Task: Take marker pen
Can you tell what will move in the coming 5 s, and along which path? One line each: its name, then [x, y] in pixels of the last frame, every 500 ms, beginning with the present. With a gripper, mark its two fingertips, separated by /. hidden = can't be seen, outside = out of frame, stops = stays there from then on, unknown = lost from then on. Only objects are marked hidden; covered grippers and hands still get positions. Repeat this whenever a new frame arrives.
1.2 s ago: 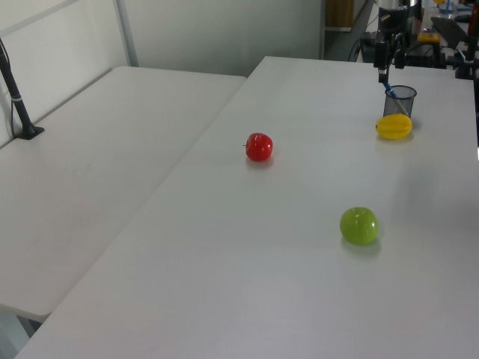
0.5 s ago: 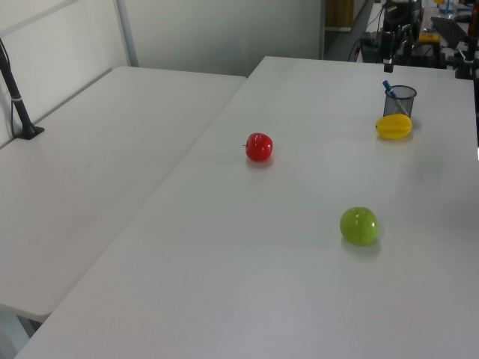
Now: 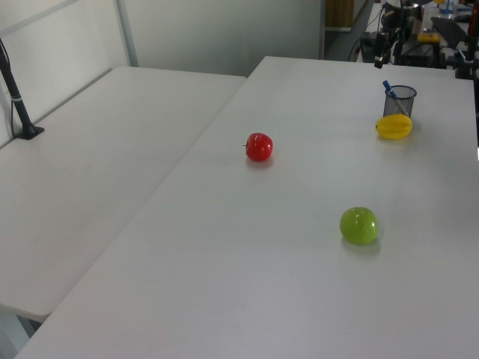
blue and white marker pen: [397, 100] [397, 100] [397, 100] [397, 100] [397, 100] [398, 99] [399, 89] [399, 73] [401, 75] [400, 98] [402, 130]
gripper: [396, 55]/[379, 66] [392, 69]/[377, 81] [387, 75]/[377, 84] [387, 81]/[381, 87] [391, 82]/[388, 86] [391, 82]/[390, 84] [393, 70]/[391, 73] [395, 51]/[393, 53] [396, 55]/[395, 57] [390, 78]/[389, 80] [389, 111]/[389, 113]

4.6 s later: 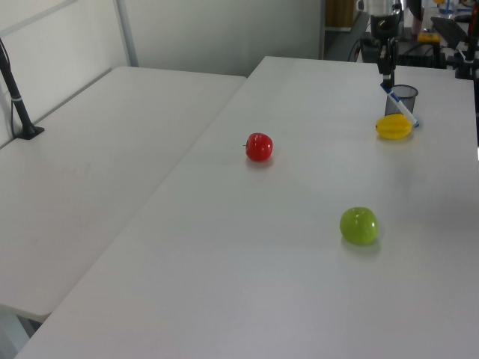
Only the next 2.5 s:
blue and white marker pen: [400, 105] [403, 139] [405, 163] [402, 175] [400, 179] [400, 179]
gripper: [389, 85]/[388, 87] [389, 122]/[388, 125] [390, 152]/[390, 154] [383, 159]/[382, 166] [378, 136]/[373, 150] [386, 83]/[377, 96]

